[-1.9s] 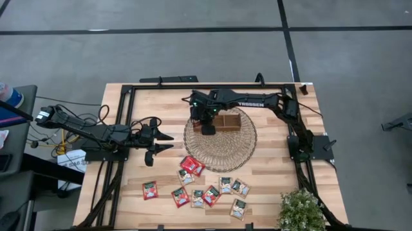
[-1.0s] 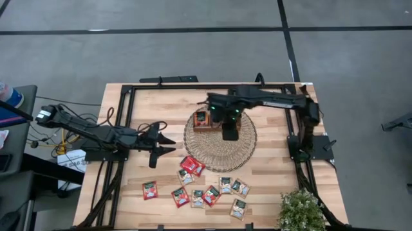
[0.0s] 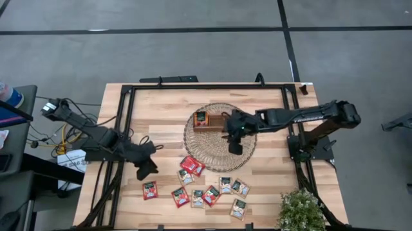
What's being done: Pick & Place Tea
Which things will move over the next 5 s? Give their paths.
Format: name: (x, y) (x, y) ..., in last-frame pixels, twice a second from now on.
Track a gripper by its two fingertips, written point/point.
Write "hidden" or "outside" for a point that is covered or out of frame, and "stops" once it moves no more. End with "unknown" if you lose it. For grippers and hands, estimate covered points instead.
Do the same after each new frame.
red tea bag: (150, 190) (150, 190) (150, 190) (150, 190) (153, 188) (165, 181) (181, 170) (185, 164) (187, 159) stops
robot's left gripper: (157, 169)/(158, 173) (151, 175)/(153, 180) (148, 182)/(150, 187) (145, 184)/(148, 189) (145, 182)/(148, 186) (163, 175)/(163, 175) (179, 163)/(179, 163) (181, 159)/(181, 159) (183, 155)/(183, 155) stops
robot's right gripper: (222, 138)/(222, 134) (219, 144)/(219, 140) (219, 155)/(220, 150) (221, 160)/(221, 155) (220, 159)/(221, 154) (217, 155)/(217, 150) (207, 161)/(206, 156) (196, 164)/(195, 158) (189, 166)/(188, 157) (191, 161)/(190, 153) (190, 158)/(190, 150)

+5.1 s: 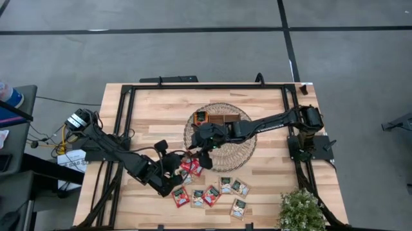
red tea bag: (189, 157) (190, 155) (191, 152) (199, 138) (210, 117) (212, 114) (214, 116) (216, 118) stops
robot's left gripper: (183, 156)/(183, 156) (185, 154)/(185, 154) (186, 156)/(188, 162) (178, 154)/(182, 162) (175, 143)/(177, 151) (179, 135)/(180, 142) stops
robot's right gripper: (189, 157)/(189, 150) (189, 154)/(189, 153) (192, 153)/(192, 153) (202, 138)/(202, 138) (212, 117)/(212, 117) (214, 113)/(214, 112) (218, 116)/(218, 116) (221, 120)/(221, 120) (225, 120)/(225, 120) (222, 114)/(222, 114) (225, 117)/(225, 117)

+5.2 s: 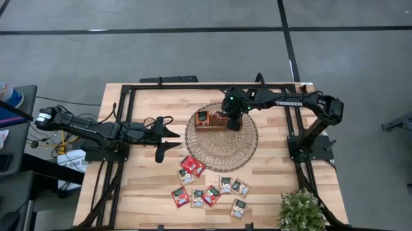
robot's left gripper: (181, 137)/(181, 143) (181, 137)/(181, 143) (181, 137)/(181, 143) (180, 137)/(181, 144) (180, 137)/(181, 144) (181, 139)/(182, 145) (184, 151)/(185, 157) (177, 175)/(178, 180) (169, 180)/(172, 186) (172, 187)/(176, 192) (172, 190)/(176, 195)
robot's right gripper: (225, 116)/(225, 116) (225, 116)/(225, 116) (222, 119)/(222, 119) (219, 116)/(220, 116) (220, 117)/(221, 112) (223, 114)/(224, 106) (225, 151)/(223, 142) (225, 170)/(223, 163) (226, 170)/(225, 163) (229, 177)/(227, 169) (230, 181)/(228, 173)

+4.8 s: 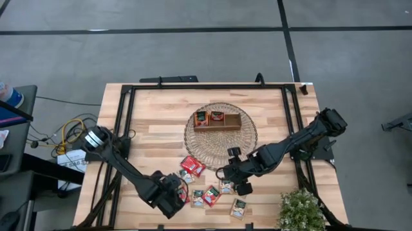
red tea bag: (181, 196) (182, 194) (184, 191) (187, 187) (191, 182) (198, 175) (203, 173) (209, 158) (214, 144) (216, 129) (217, 115)
robot's left gripper: (171, 187)/(175, 193) (173, 190)/(177, 195) (173, 189)/(173, 189) (178, 192)/(178, 193) (186, 183)/(186, 183) (194, 175)/(194, 175) (198, 176)/(198, 176) (199, 177)/(201, 179) (180, 160)/(185, 168) (168, 147)/(172, 154) (170, 144)/(172, 150)
robot's right gripper: (229, 179)/(228, 171) (230, 182)/(228, 174) (228, 182)/(226, 174) (217, 180)/(216, 174) (208, 185)/(205, 175) (205, 180)/(203, 169) (204, 176)/(203, 170) (206, 174)/(206, 174) (213, 153)/(213, 153) (215, 121)/(215, 121) (218, 112)/(218, 112)

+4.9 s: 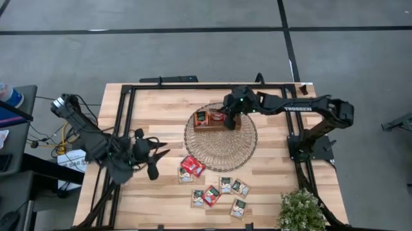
robot's left gripper: (168, 144)/(170, 150) (178, 144)/(179, 149) (178, 143)/(180, 148) (178, 144)/(180, 149) (178, 144)/(180, 149) (178, 146)/(180, 151) (189, 162)/(190, 166) (207, 179)/(209, 184) (210, 189)/(212, 193) stops
robot's right gripper: (217, 112)/(217, 112) (219, 112)/(219, 112) (216, 115)/(216, 115) (217, 116)/(217, 116) (219, 118)/(220, 114) (219, 128)/(219, 122) (224, 161)/(223, 155) (231, 173)/(230, 168) (236, 180)/(234, 174) stops

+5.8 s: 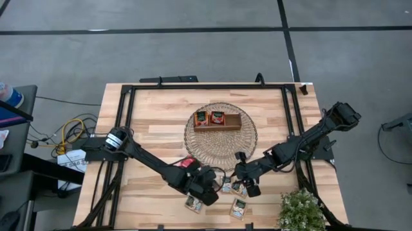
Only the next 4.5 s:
red tea bag: (214, 187) (218, 180) (221, 177) (223, 176) (223, 168) (222, 142) (221, 118) (218, 118) stops
robot's left gripper: (213, 181)/(213, 181) (214, 175)/(214, 175) (218, 173)/(218, 173) (219, 174)/(219, 174) (216, 176)/(218, 181) (194, 166)/(198, 173) (187, 158)/(191, 165) stops
robot's right gripper: (233, 184)/(231, 178) (226, 180)/(224, 174) (224, 182)/(222, 176) (223, 177)/(223, 177) (222, 174)/(222, 174) (227, 137)/(227, 137) (225, 117)/(225, 117) (222, 116)/(222, 116) stops

